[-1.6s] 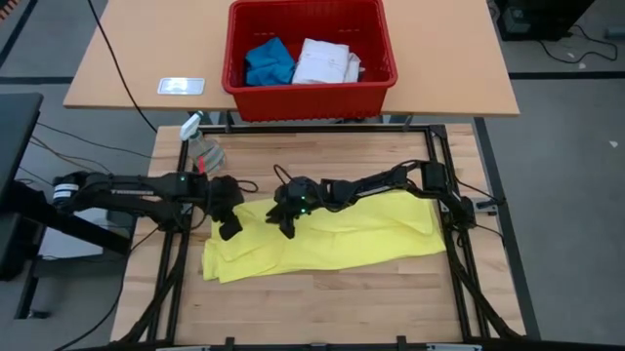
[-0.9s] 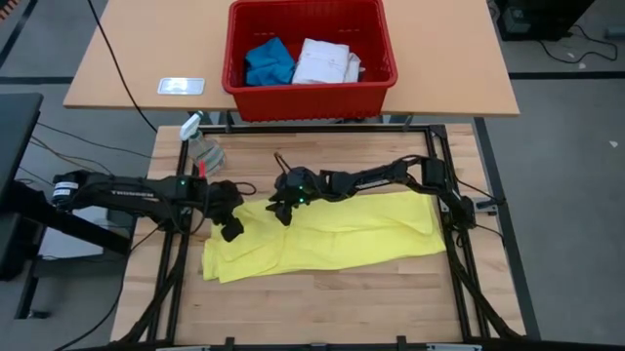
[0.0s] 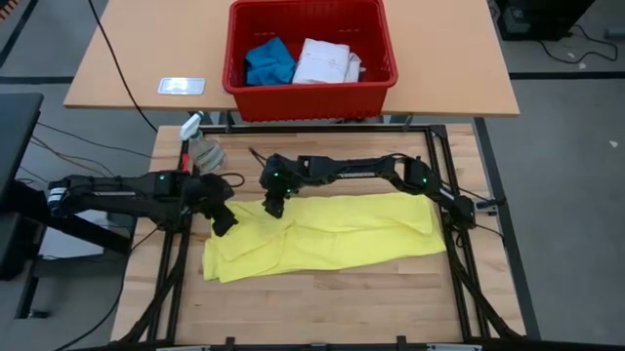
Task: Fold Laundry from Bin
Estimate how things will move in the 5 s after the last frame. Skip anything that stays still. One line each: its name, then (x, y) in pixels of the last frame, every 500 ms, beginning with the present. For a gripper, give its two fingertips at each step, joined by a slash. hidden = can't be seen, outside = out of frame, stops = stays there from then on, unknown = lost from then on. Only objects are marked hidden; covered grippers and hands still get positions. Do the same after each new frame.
robot's left gripper: (234, 217)/(237, 224) (233, 224)/(236, 231) (227, 230)/(230, 236) (225, 233)/(228, 239) (224, 236)/(227, 242) (221, 236)/(224, 242) (224, 238)/(226, 242) (229, 239)/(229, 239) (228, 239)/(228, 239) (229, 235)/(229, 235) (223, 221)/(223, 221)
robot's right gripper: (263, 207)/(266, 199) (261, 225)/(262, 217) (255, 228)/(255, 221) (257, 225)/(257, 219) (261, 225)/(261, 222) (262, 224)/(262, 218) (263, 224)/(264, 218) (262, 228)/(262, 220) (263, 224)/(263, 219) (264, 212)/(264, 212) (281, 224)/(281, 224)

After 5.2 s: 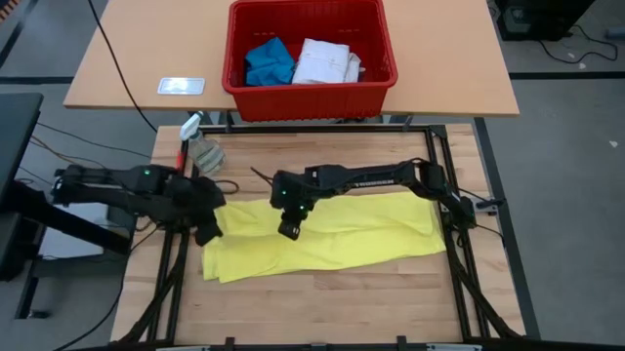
yellow shirt: (323, 234) (323, 234) (323, 234) (323, 234) (323, 234) (324, 234) (325, 234) (326, 234) (325, 239) (324, 248) (321, 248)
robot's left gripper: (221, 236)/(221, 236) (228, 215)/(228, 215) (232, 201)/(235, 203) (243, 211)/(246, 214) (227, 236)/(231, 238) (236, 228)/(240, 231) (257, 227)/(259, 228) (259, 223)/(260, 224) (266, 204)/(267, 204) (279, 191)/(280, 192) (260, 197)/(262, 199)
robot's right gripper: (283, 228)/(283, 228) (290, 212)/(290, 212) (289, 199)/(290, 198) (292, 213)/(296, 208) (294, 230)/(296, 224) (301, 221)/(303, 215) (344, 205)/(346, 201) (373, 216)/(374, 214) (367, 244)/(368, 244) (357, 262)/(358, 262) (356, 247)/(357, 246)

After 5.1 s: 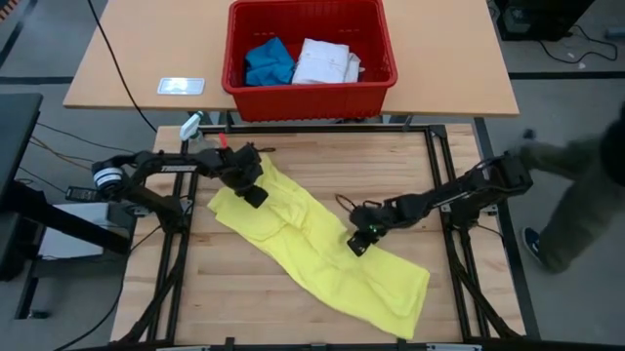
yellow shirt: (320, 248) (318, 243) (324, 250) (324, 250) (325, 248) (327, 243) (329, 239) (332, 244) (335, 246) (337, 248) (339, 250)
robot's left gripper: (257, 200)/(259, 201) (256, 191)/(259, 192) (264, 186)/(266, 187) (280, 204)/(282, 205) (285, 246)/(286, 246) (282, 231)/(283, 231) (283, 205)/(283, 205) (286, 242)/(287, 243) (298, 278)/(298, 278) (329, 300)/(329, 300) (345, 333)/(345, 333)
robot's right gripper: (352, 245)/(353, 244) (361, 241)/(362, 240) (385, 258)/(385, 258) (374, 241)/(374, 241) (352, 241)/(352, 241) (363, 258)/(363, 257) (355, 225)/(356, 225) (364, 245)/(364, 244) (361, 257)/(361, 257) (387, 294)/(387, 294) (409, 317)/(409, 316)

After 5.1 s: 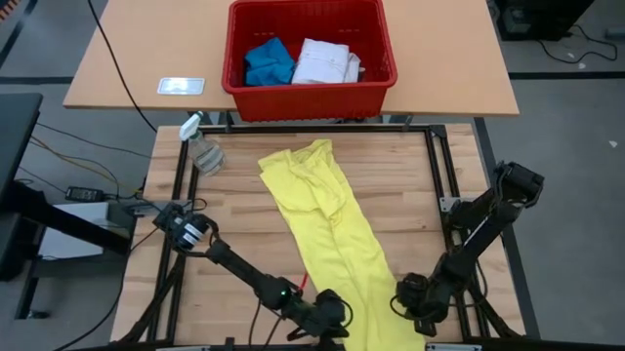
robot's left gripper: (348, 335)/(348, 335) (349, 347)/outside (351, 334)/(352, 348) (338, 349)/outside (338, 346)/outside (338, 346)/outside (338, 345)/outside (338, 346)/outside (340, 339)/outside (338, 342)/outside outside
robot's right gripper: (405, 317)/(405, 316) (410, 335)/(408, 330) (386, 330)/(378, 319) (373, 335)/(365, 326) (376, 327)/(376, 326) (398, 325)/(396, 324) (385, 335)/(378, 326) (380, 335)/(374, 328) (385, 337)/(385, 336) (399, 340)/(399, 340) (416, 345)/(409, 336)

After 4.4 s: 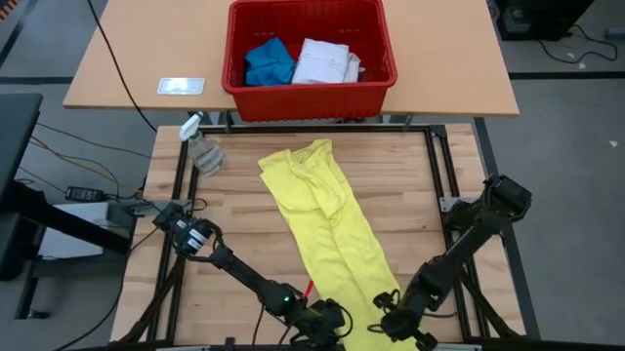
yellow shirt: (340, 251) (340, 251) (340, 251) (340, 251) (340, 251) (340, 251) (340, 251) (339, 251) (335, 247) (330, 238) (322, 225)
robot's left gripper: (338, 341)/outside outside (350, 343)/outside (350, 341)/outside (348, 339)/outside (348, 338)/outside (347, 348)/outside (343, 302)/(345, 316) (325, 286)/(328, 294) (316, 263)/(320, 270) (307, 232)/(311, 238)
robot's right gripper: (395, 341)/(394, 341) (413, 343)/(407, 336) (386, 337)/(381, 326) (386, 338)/(381, 330) (387, 338)/(385, 336) (400, 340)/(399, 338) (411, 345)/(404, 336) (388, 324)/(384, 313) (370, 290)/(370, 281) (356, 268)/(356, 260) (360, 249)/(360, 242)

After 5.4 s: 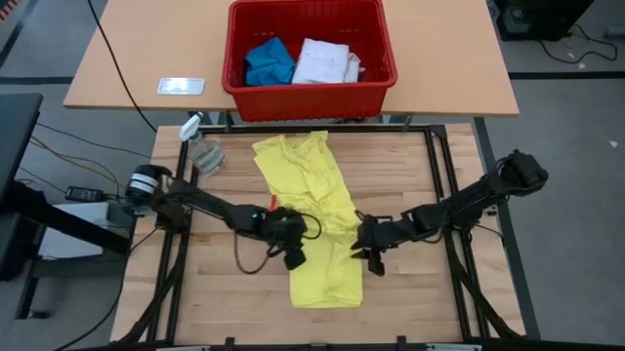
yellow shirt: (315, 218) (315, 218) (315, 218) (315, 220) (315, 223) (316, 225) (316, 226) (316, 228) (316, 232) (316, 236) (316, 240)
robot's left gripper: (301, 237)/(304, 244) (298, 282)/(296, 290) (299, 293)/(298, 301) (300, 299)/(300, 303) (300, 306)/(300, 306) (300, 305)/(300, 305) (300, 306)/(300, 306) (301, 312)/(301, 312) (300, 323)/(300, 323) (300, 322)/(300, 322) (305, 346)/(305, 346)
robot's right gripper: (351, 257)/(351, 249) (331, 284)/(332, 275) (330, 286)/(331, 279) (335, 284)/(335, 282) (341, 299)/(341, 295) (333, 295)/(335, 283) (339, 302)/(339, 301) (346, 314)/(347, 301) (361, 328)/(359, 312) (356, 330)/(354, 318) (367, 334)/(367, 334)

